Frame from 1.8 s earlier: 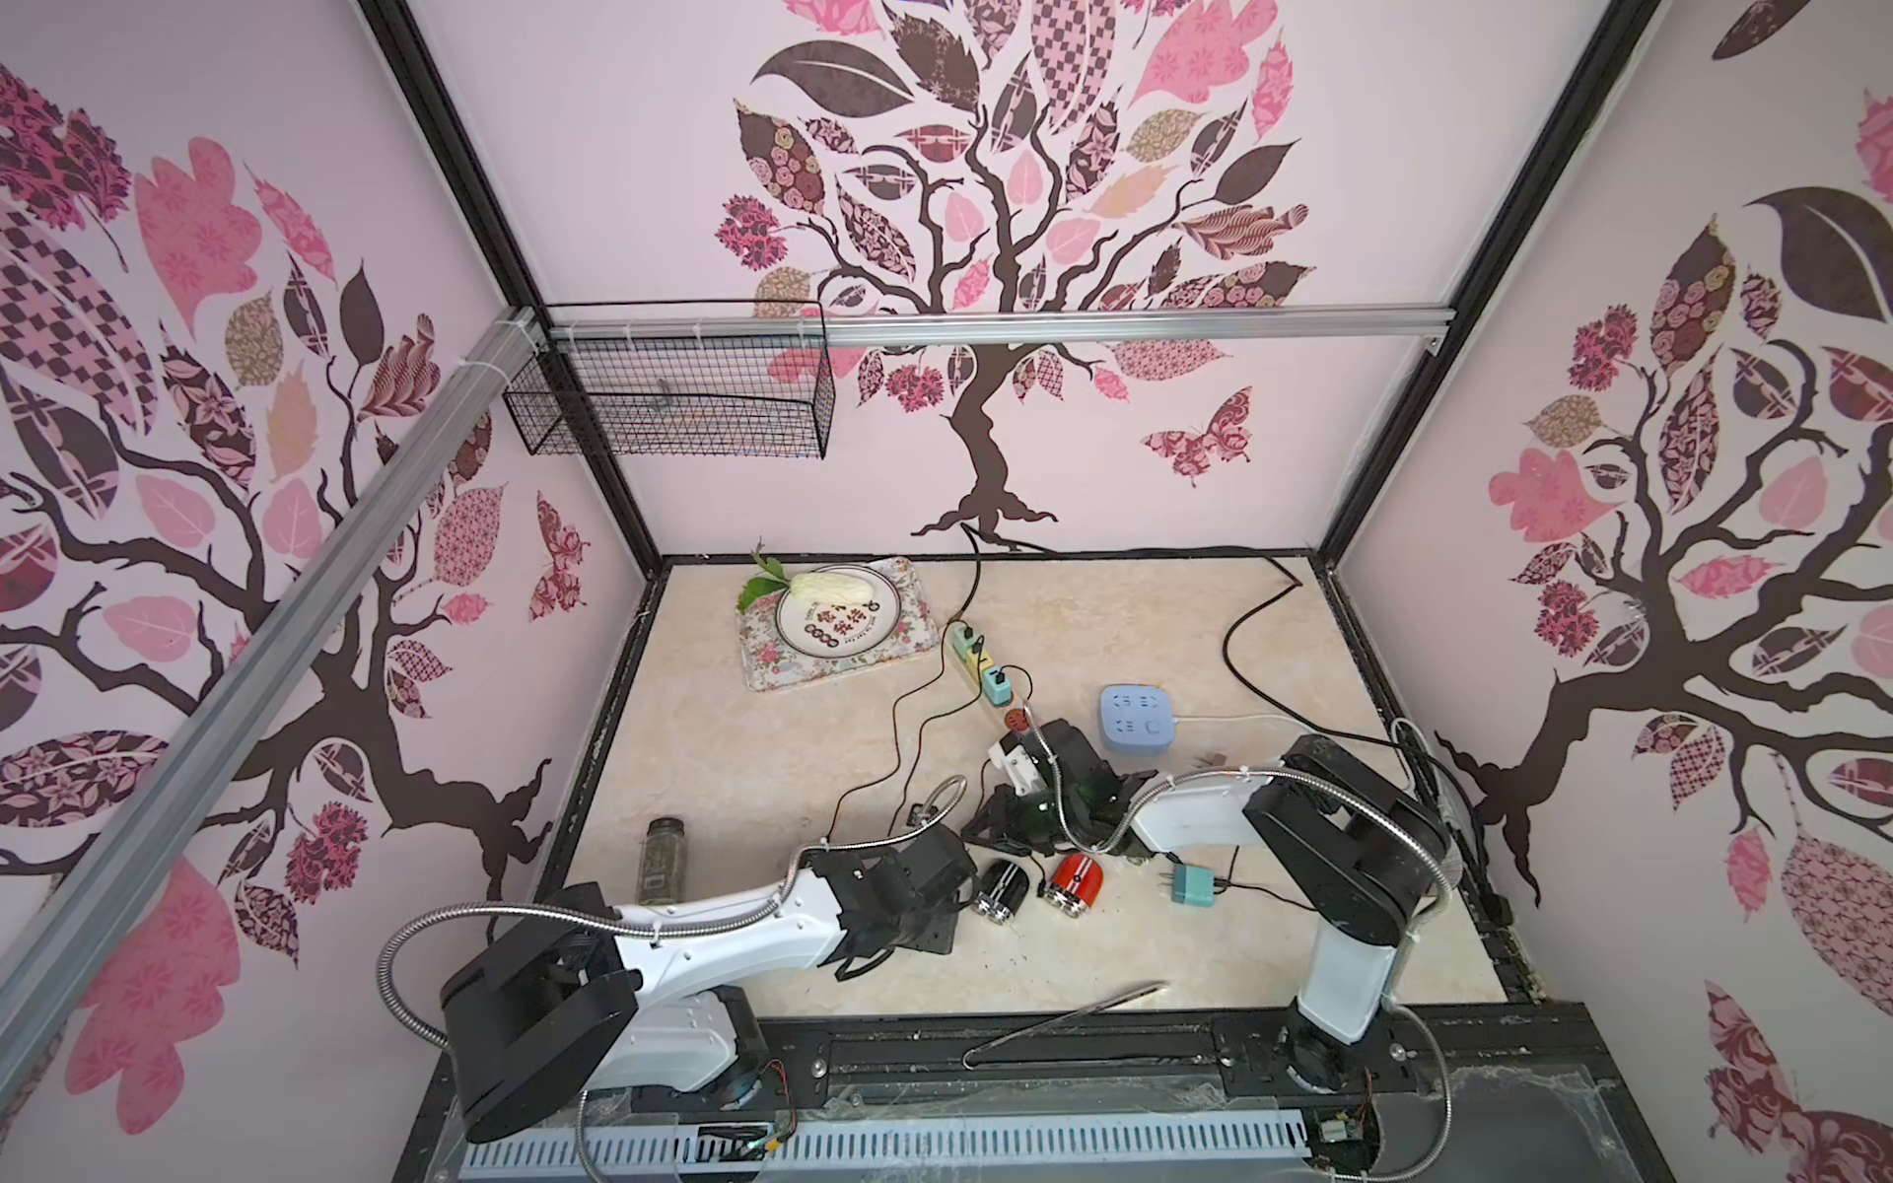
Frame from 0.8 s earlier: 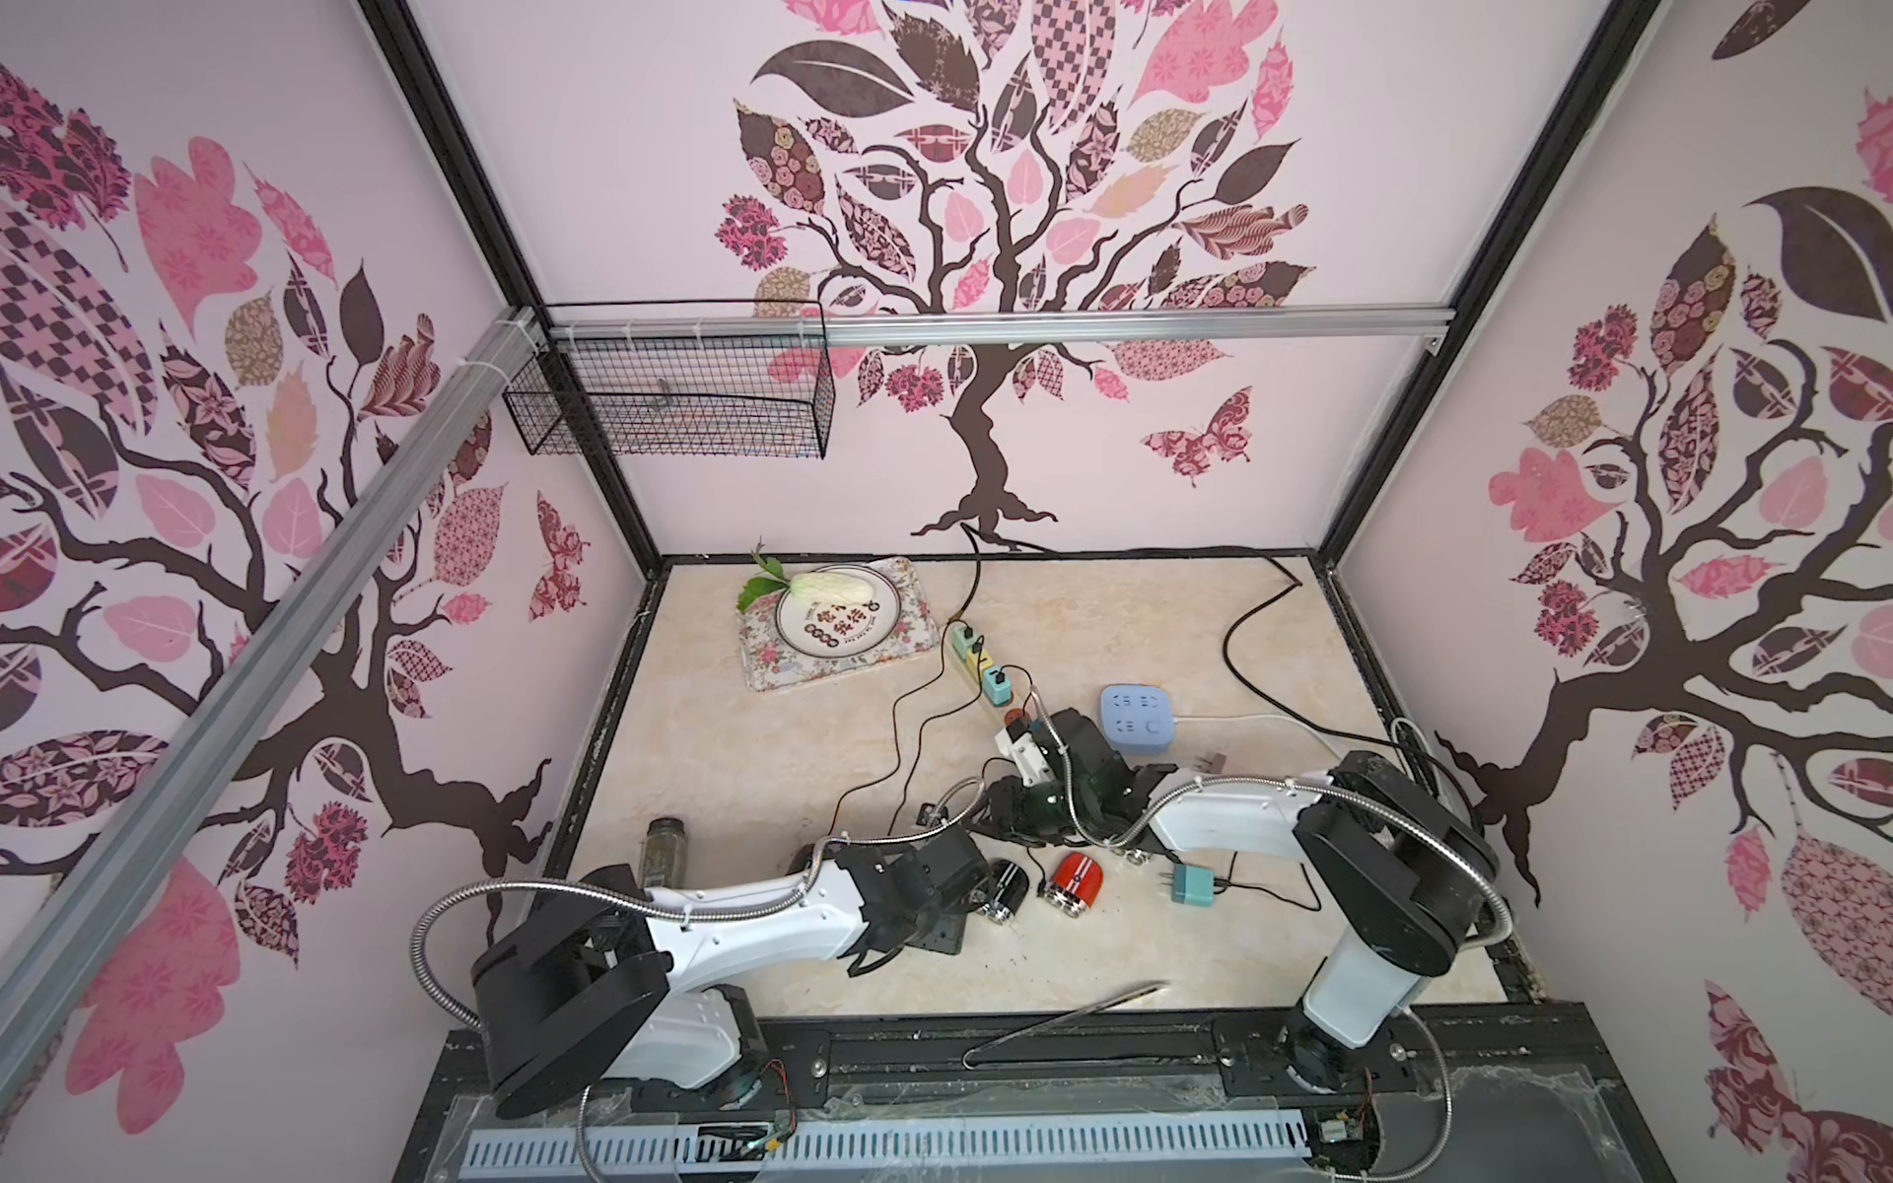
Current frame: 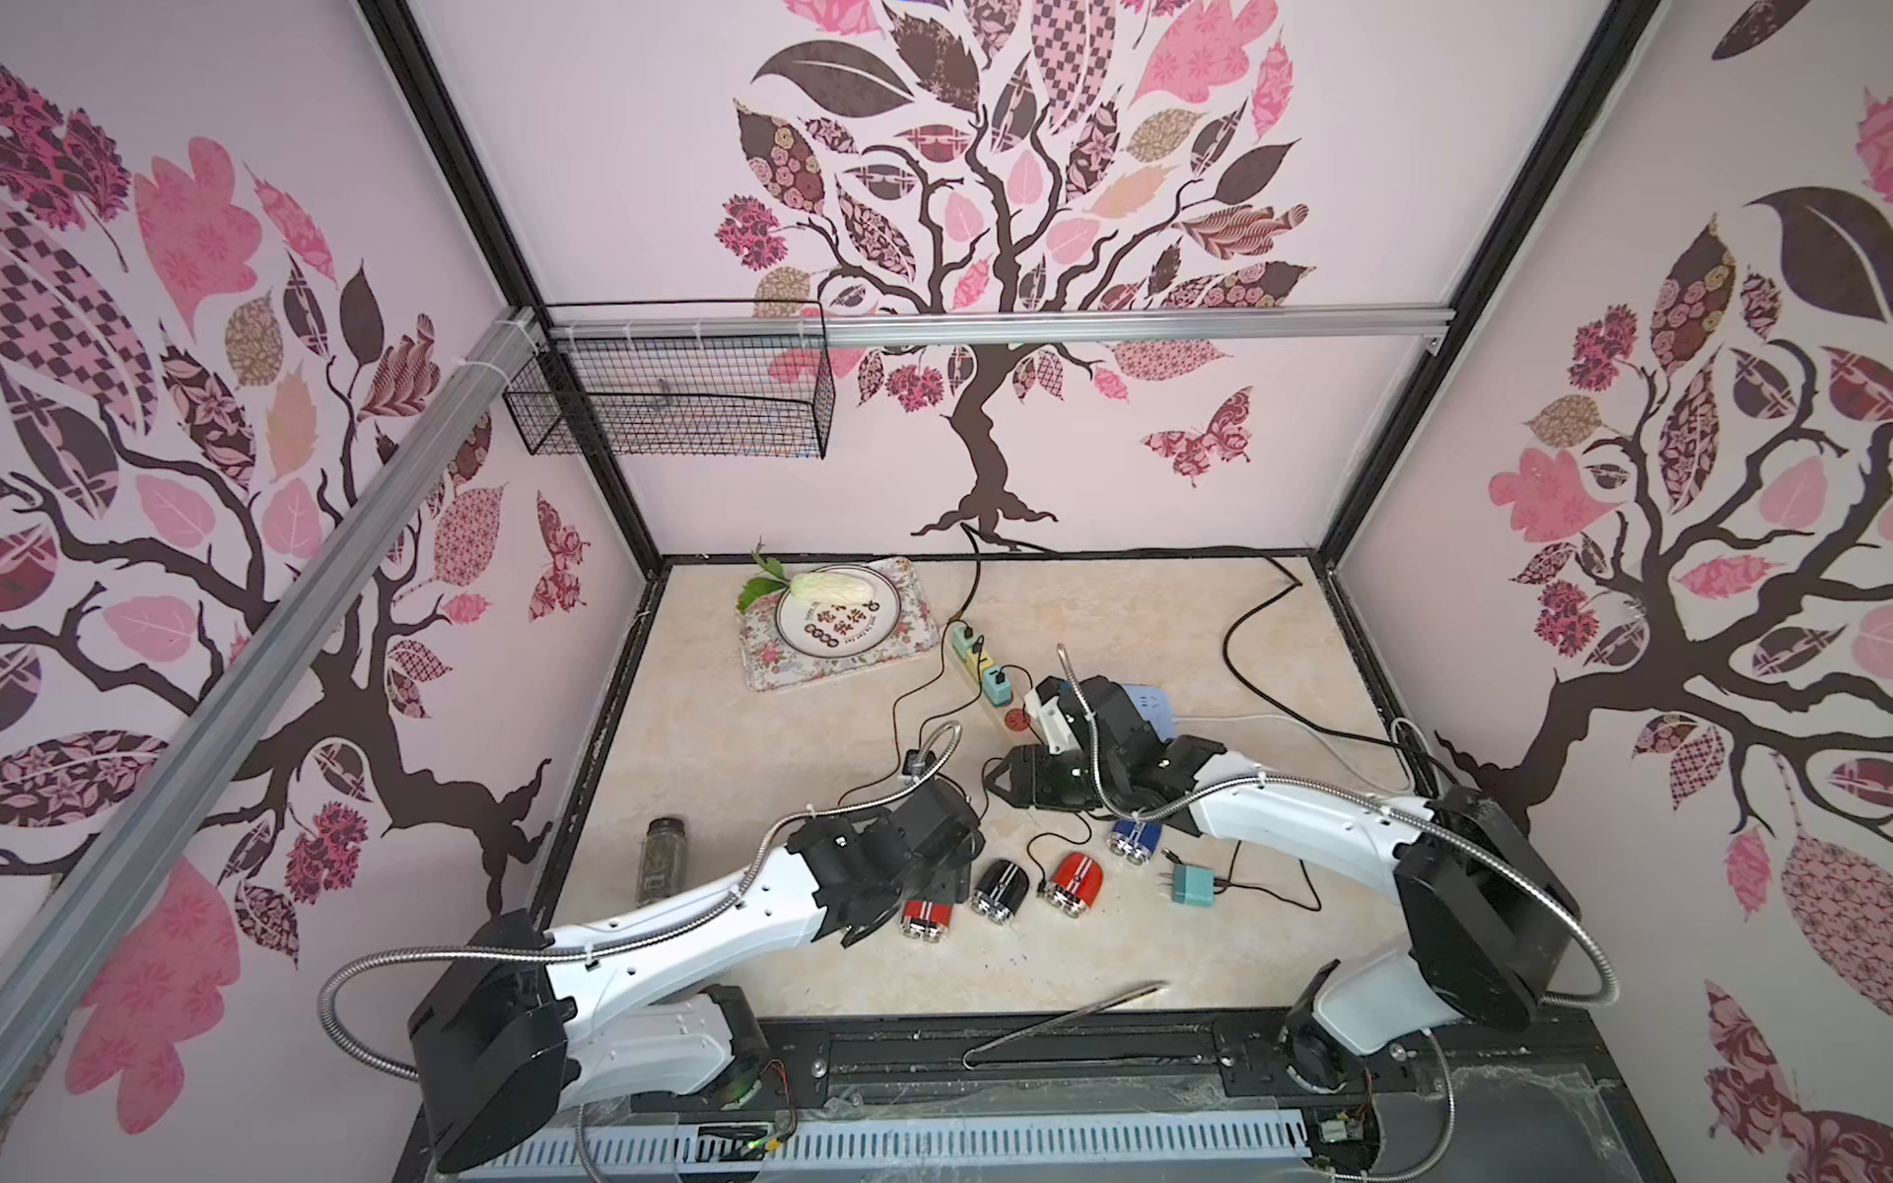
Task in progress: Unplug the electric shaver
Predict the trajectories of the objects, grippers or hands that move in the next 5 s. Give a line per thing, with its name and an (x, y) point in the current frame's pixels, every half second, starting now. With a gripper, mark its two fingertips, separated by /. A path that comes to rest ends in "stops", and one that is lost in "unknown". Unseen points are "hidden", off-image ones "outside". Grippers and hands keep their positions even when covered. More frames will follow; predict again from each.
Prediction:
left gripper: (973, 875)/(923, 878) (951, 765)/(914, 779) (929, 668)/(903, 692) (929, 624)/(907, 648) (933, 617)/(912, 640) (948, 622)/(927, 646) (956, 626)/(935, 649) stops
right gripper: (985, 778)/(1000, 801) (994, 713)/(1009, 744) (991, 665)/(1006, 703) (996, 661)/(1010, 699) (995, 668)/(1009, 704) (990, 674)/(1006, 709) stops

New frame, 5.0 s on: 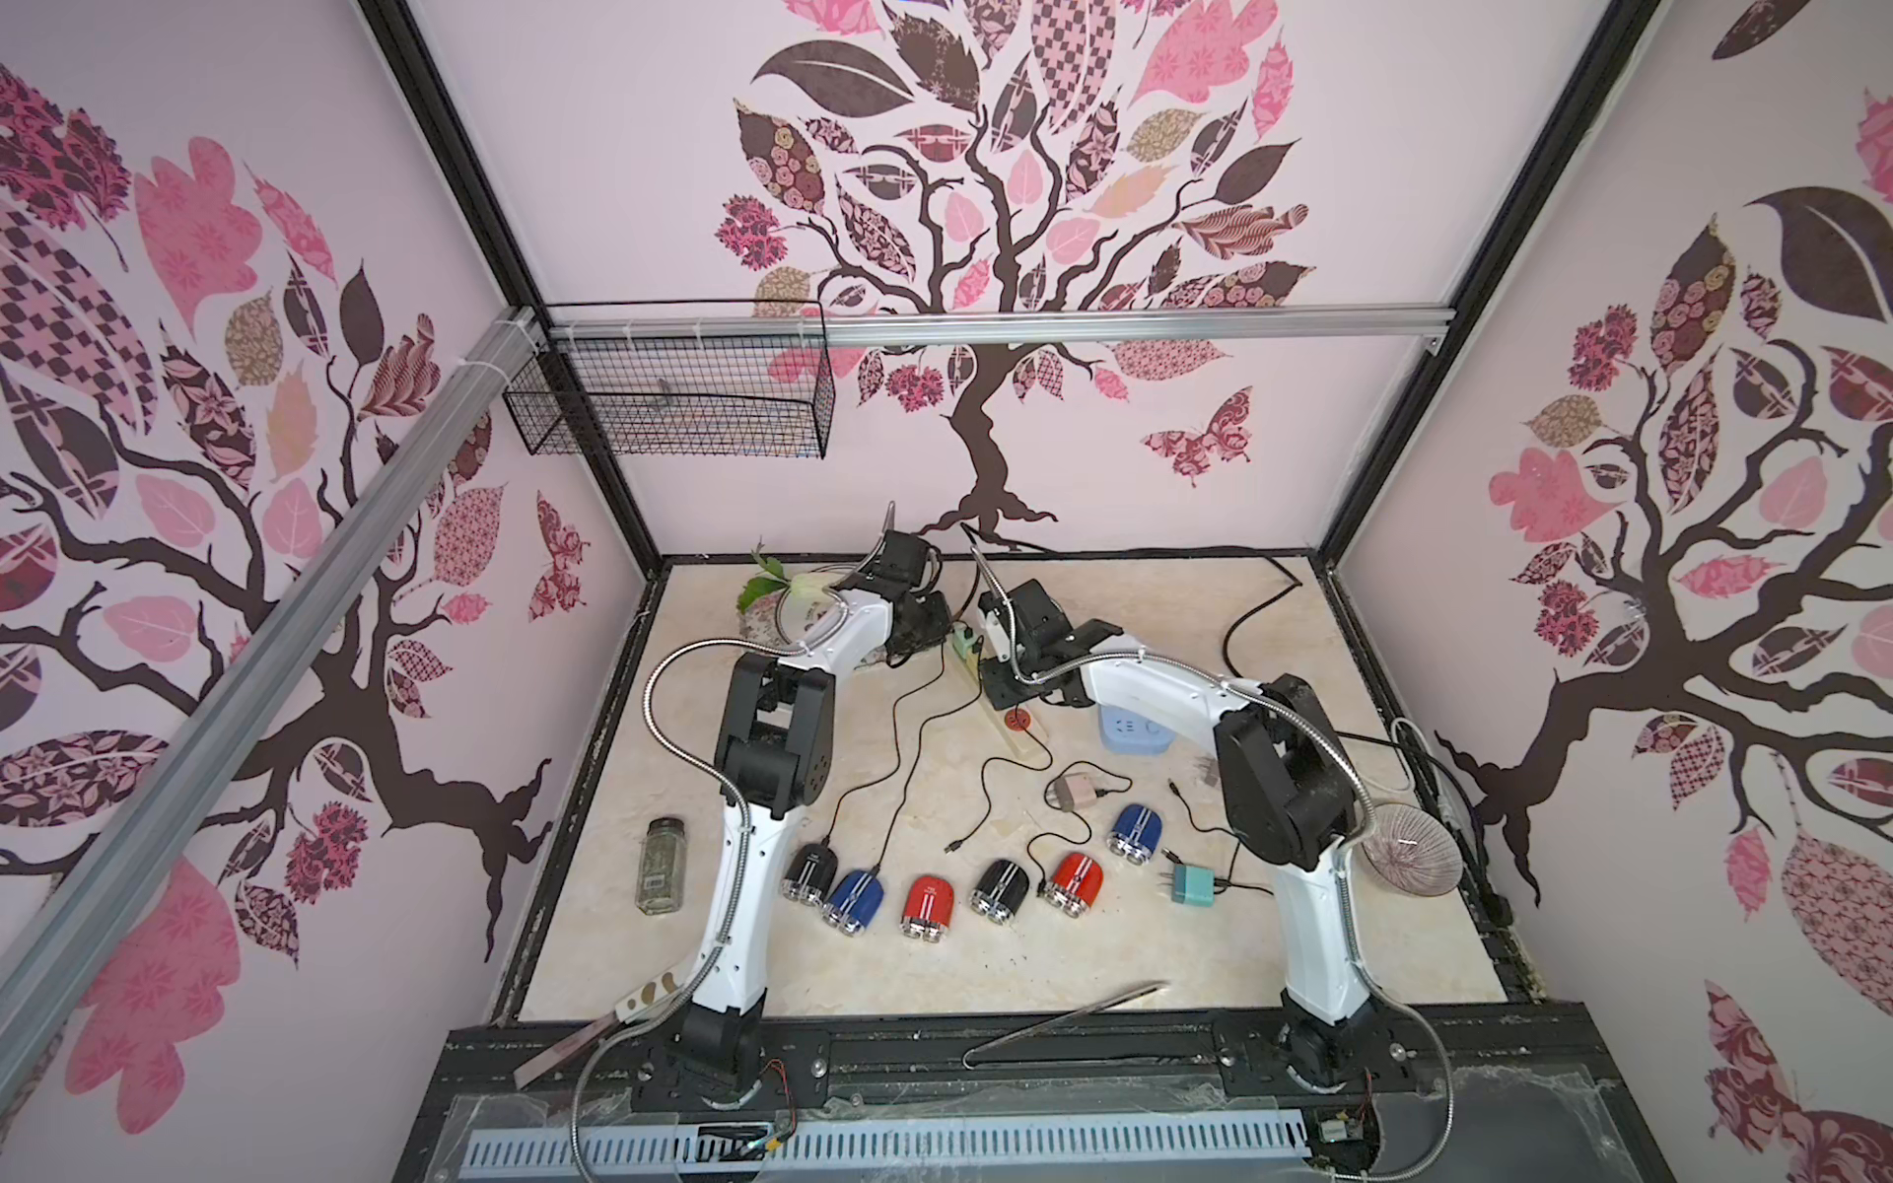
teal charger plug: hidden hidden (997, 689) (997, 689) (997, 689) (999, 688) (1009, 689) (1032, 710) (1009, 745) (1006, 766) (1004, 787)
black cable of teal charger: (997, 778) (997, 778) (997, 778) (997, 778) (997, 778) (998, 777) (1006, 778) (1021, 793) (1009, 819) (1000, 829) (991, 839)
left gripper: (964, 624)/(943, 648) (963, 624)/(942, 648) (962, 624)/(941, 648) (959, 622)/(939, 646) (960, 619)/(941, 643) (963, 617)/(945, 641) (955, 612)/(938, 636) (926, 603)/(905, 627) (893, 642)/(872, 665) (892, 683)/(869, 706) (891, 724)/(866, 748)
right gripper: (982, 677)/(997, 704) (981, 681)/(997, 708) (979, 685)/(997, 712) (979, 686)/(997, 713) (981, 686)/(997, 713) (985, 684)/(999, 710) (994, 683)/(1009, 710) (1017, 701)/(1029, 731) (1006, 731)/(1017, 760) (1002, 752)/(1015, 780) (999, 773)/(1013, 800)

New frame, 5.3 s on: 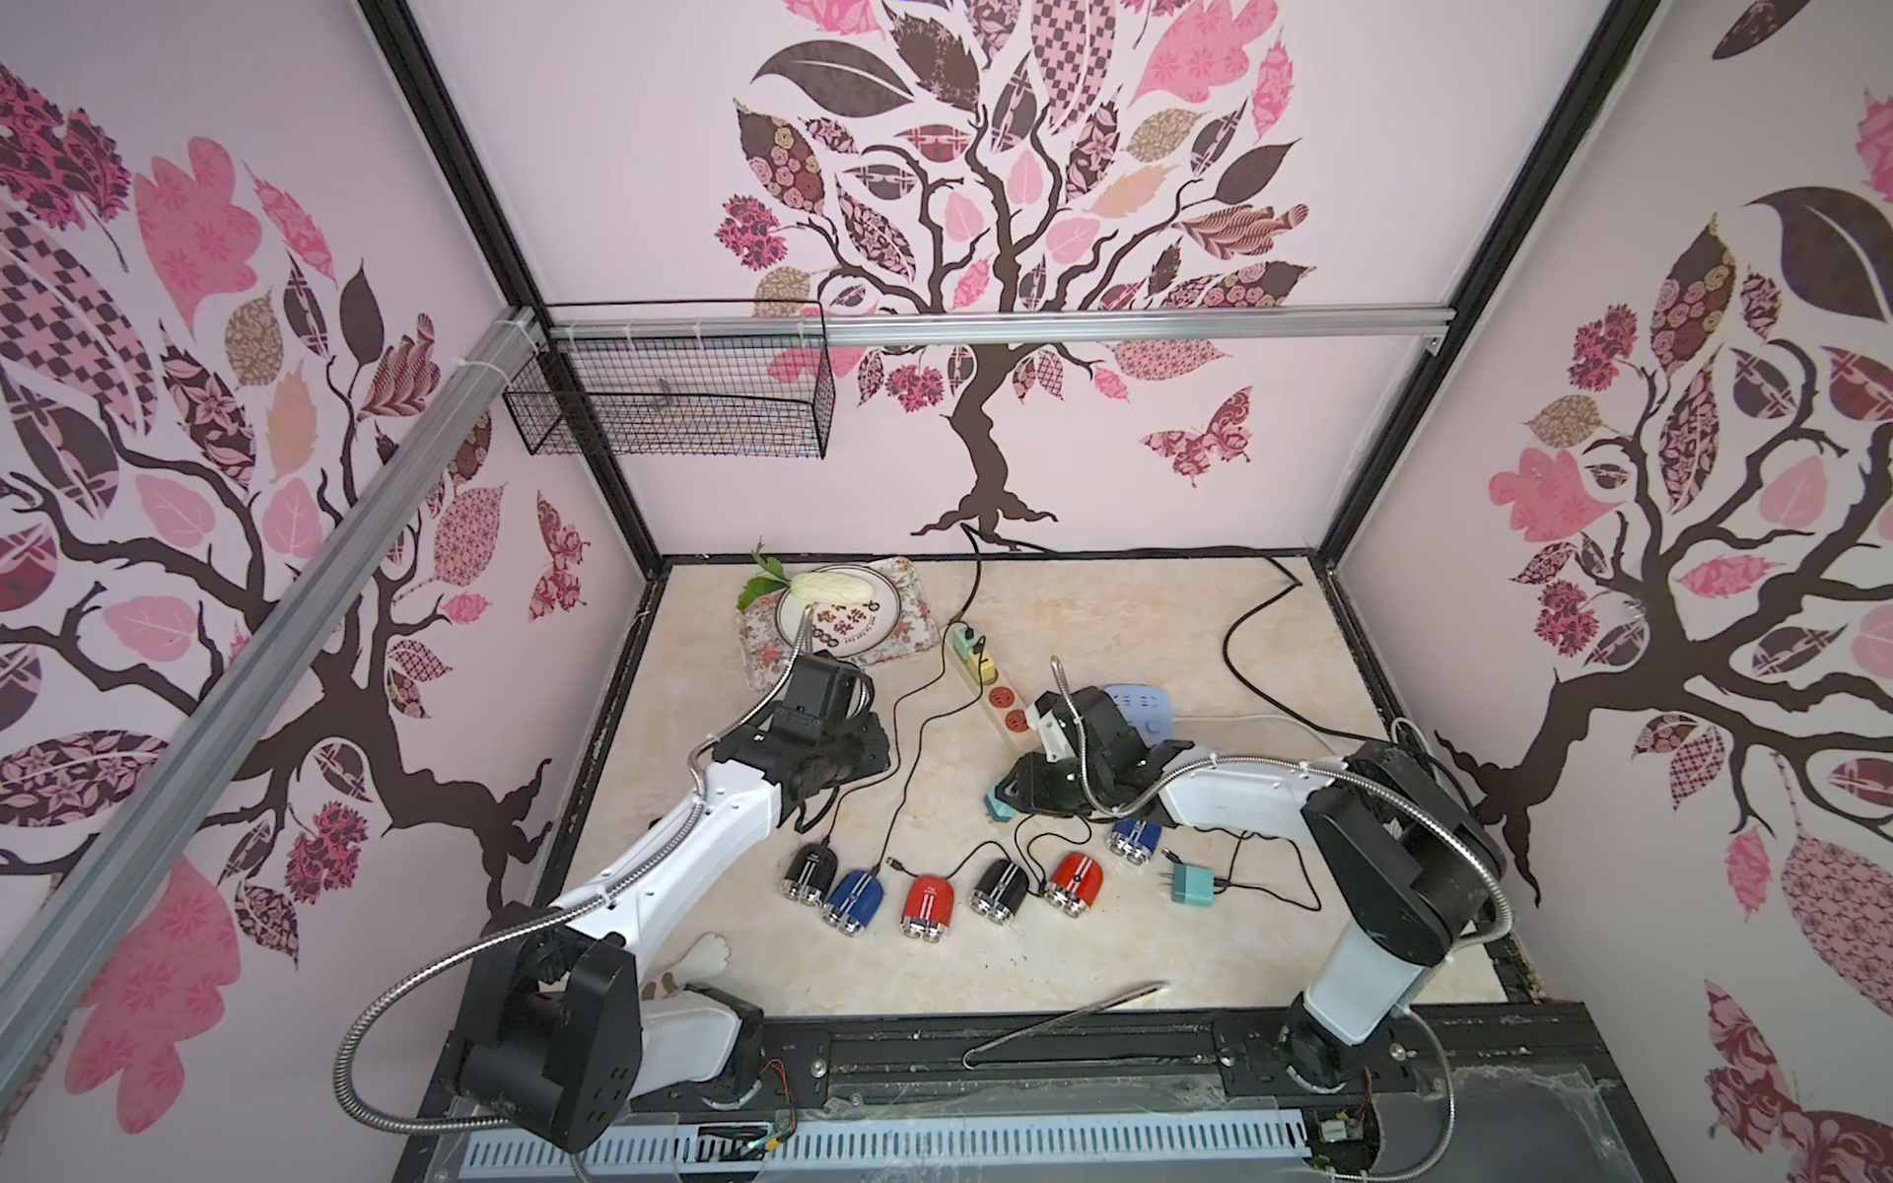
left gripper: (890, 751)/(864, 775) (896, 771)/(868, 795) (904, 790)/(873, 814) (918, 823)/(879, 839) (913, 867)/(870, 874) (900, 894)/(852, 894) (888, 909)/(839, 902) (881, 914)/(837, 902) (881, 914)/(843, 908) (881, 912)/(843, 906) (893, 897)/(859, 887)
right gripper: (997, 787)/(1012, 813) (1003, 780)/(1019, 809) (1020, 770)/(1034, 801) (1042, 746)/(1055, 781) (1019, 764)/(1032, 799) (998, 779)/(1013, 815) (993, 780)/(1008, 816) (991, 778)/(1005, 813) (988, 778)/(1002, 813) (979, 781)/(995, 813) (944, 786)/(967, 811)

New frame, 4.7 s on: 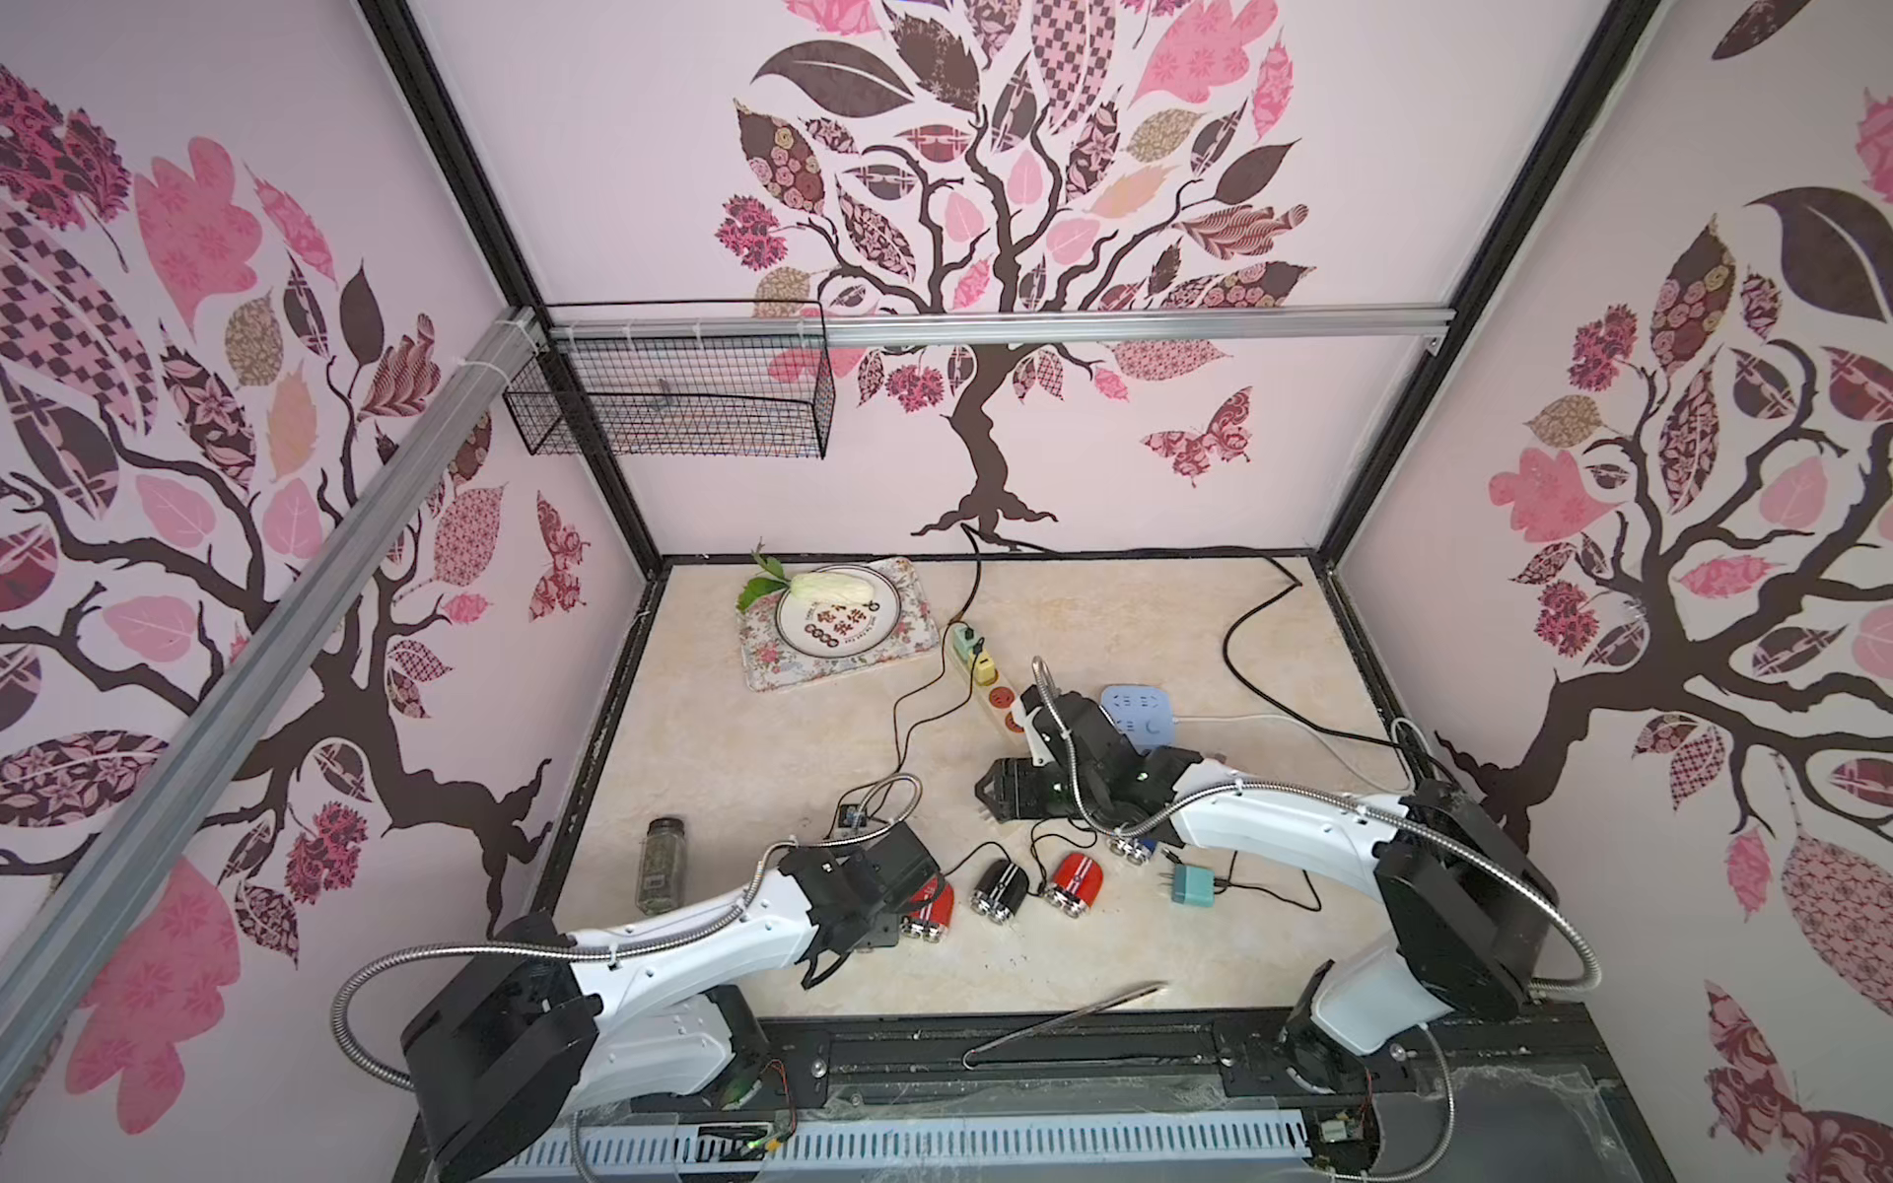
left gripper: (881, 911)/(843, 905) (899, 890)/(867, 878) (914, 882)/(884, 866) (922, 880)/(892, 862) (920, 884)/(890, 867) (920, 884)/(890, 867) (917, 887)/(887, 870) (919, 885)/(890, 867) stops
right gripper: (973, 784)/(991, 813) (929, 787)/(955, 810) (916, 808)/(943, 827) (907, 818)/(932, 836) (899, 819)/(920, 834) (896, 816)/(911, 828) (896, 813)/(905, 822) (898, 811)/(907, 820) (901, 809)/(910, 818) stops

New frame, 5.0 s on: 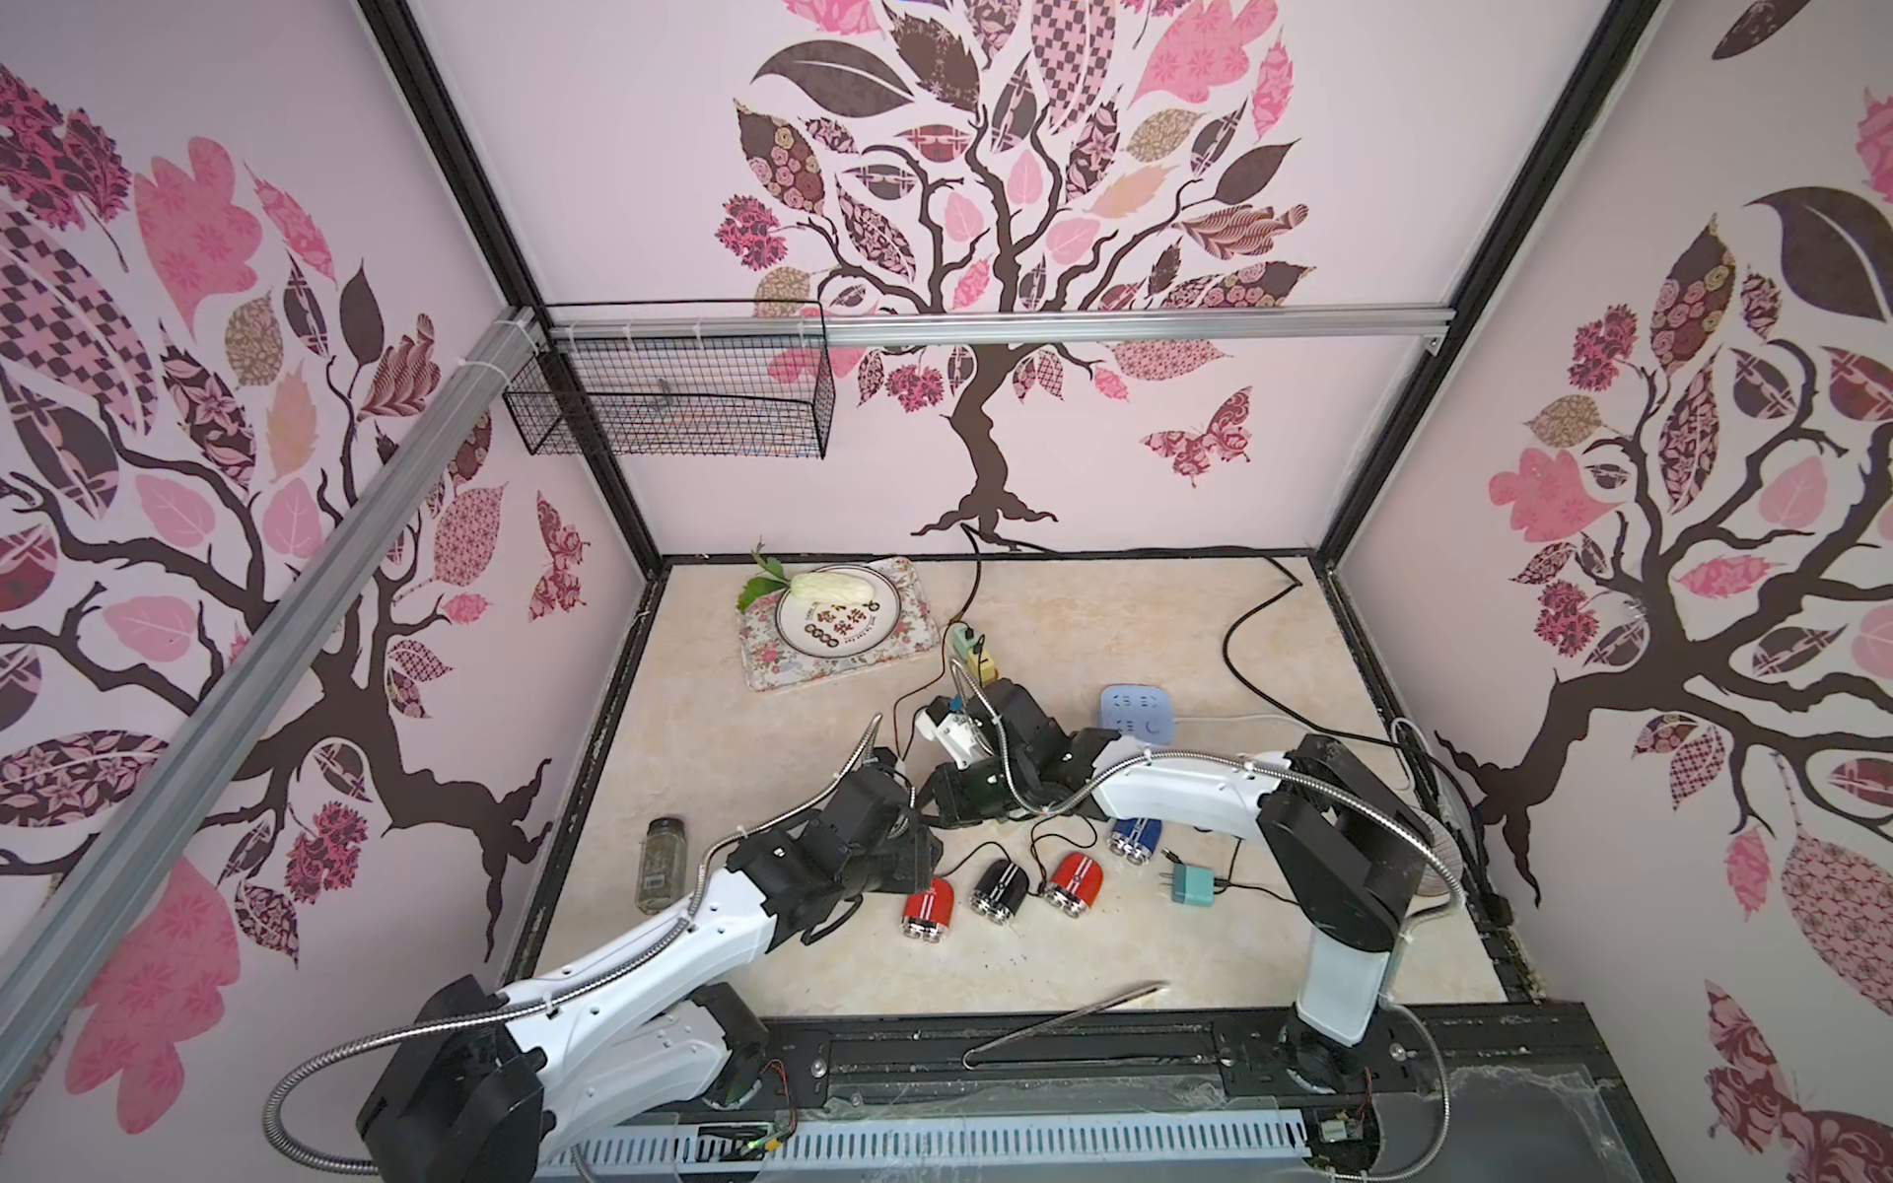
left gripper: (929, 875)/(899, 858) (929, 878)/(899, 861) (914, 899)/(881, 884) (899, 905)/(863, 895) (888, 909)/(850, 903) (886, 909)/(846, 904) (889, 905)/(844, 901) (892, 901)/(843, 897) (904, 881)/(854, 880) (923, 837)/(876, 840) (938, 736)/(899, 751)
right gripper: (911, 801)/(920, 810) (914, 790)/(923, 799) (920, 745)/(929, 754) (920, 782)/(929, 791) (922, 809)/(931, 818) (926, 817)/(936, 826) (927, 818)/(938, 828) (928, 819)/(940, 830) (929, 812)/(944, 829) (929, 784)/(946, 807) (967, 677)/(982, 710)

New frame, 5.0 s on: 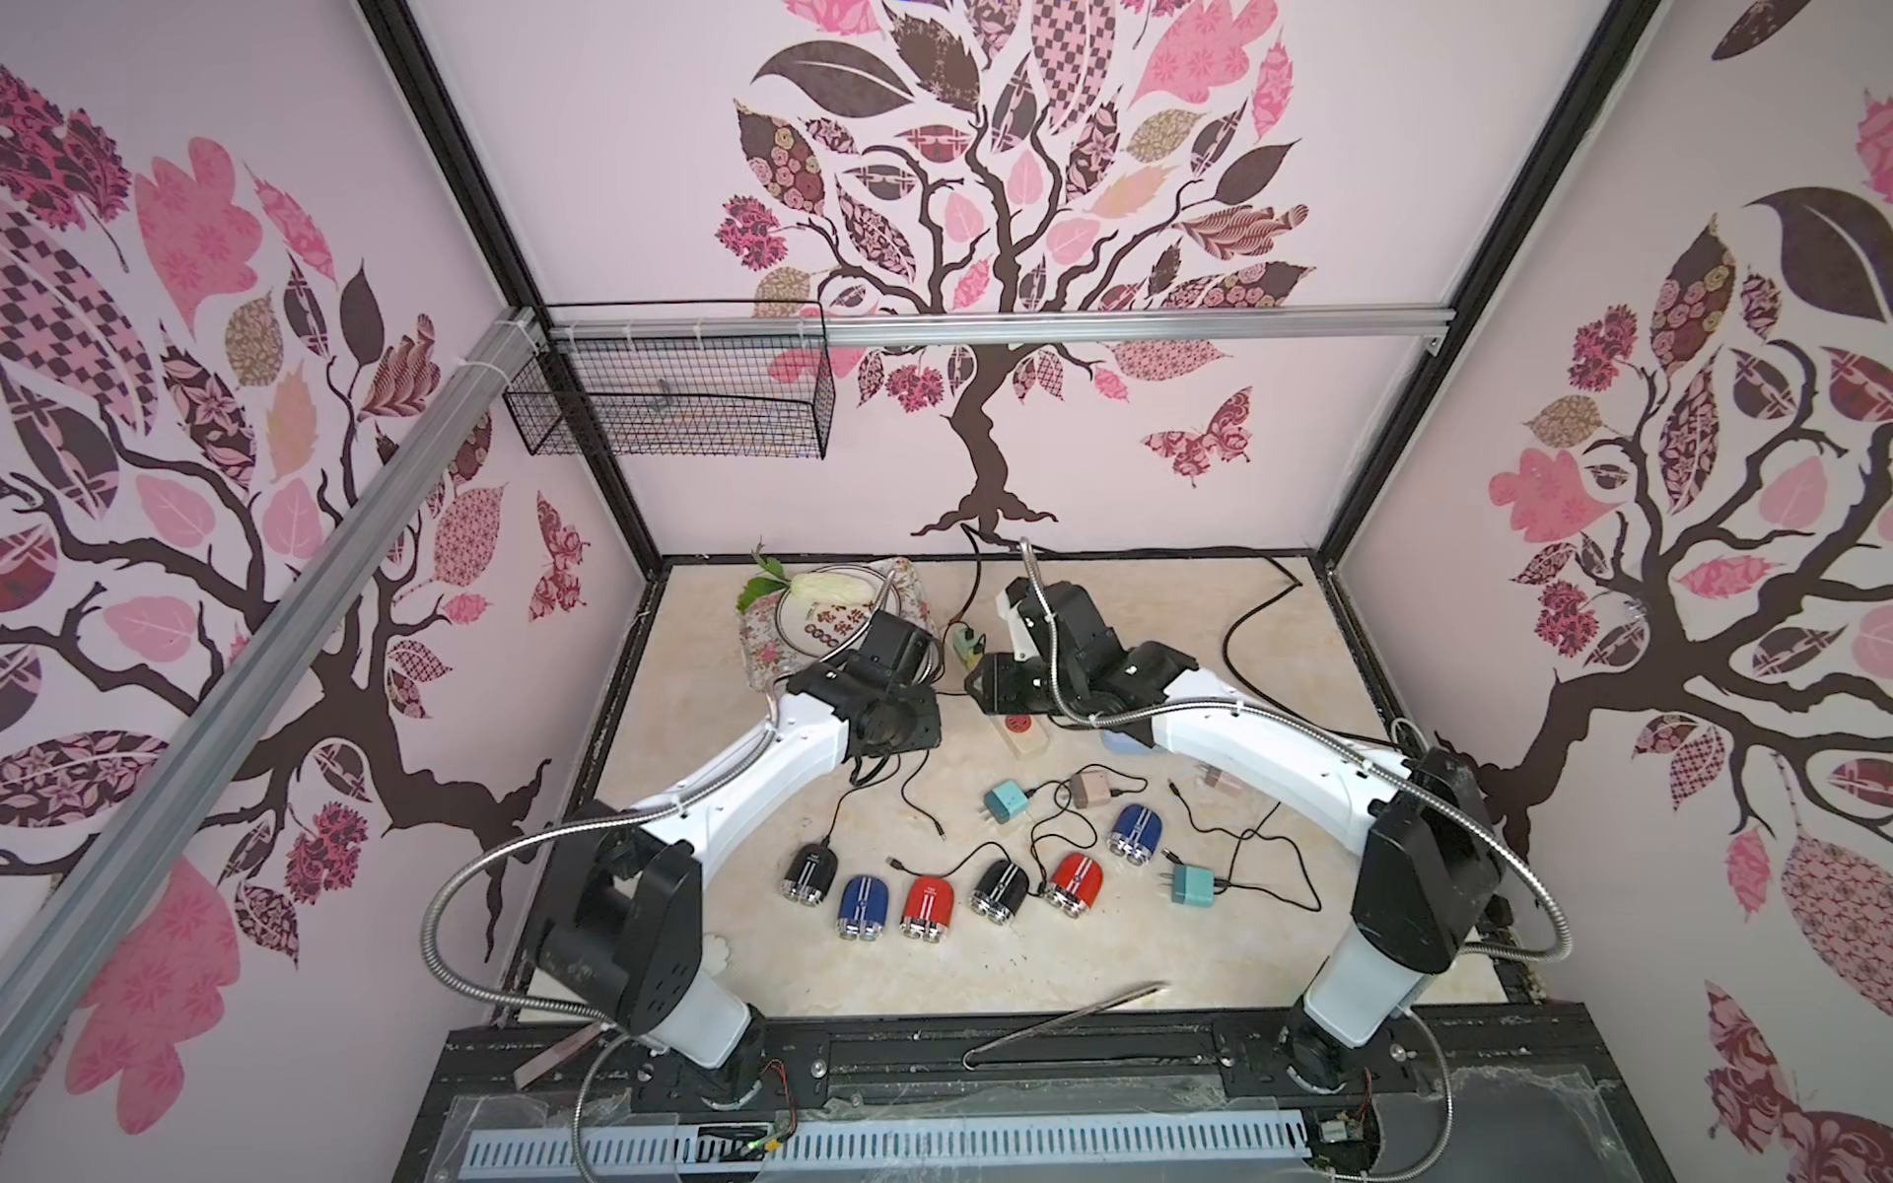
left gripper: (938, 736)/(899, 751) (979, 704)/(943, 722) (950, 653)/(921, 676) (929, 614)/(905, 641) (943, 619)/(919, 646) (955, 624)/(932, 650) (953, 622)/(932, 649) (954, 622)/(933, 648) (961, 626)/(941, 649) stops
right gripper: (967, 677)/(982, 710) (994, 618)/(1003, 651) (976, 620)/(985, 652) (962, 624)/(971, 657) (964, 638)/(974, 670) (964, 648)/(976, 680) (962, 648)/(974, 678) (962, 649)/(974, 678) stops

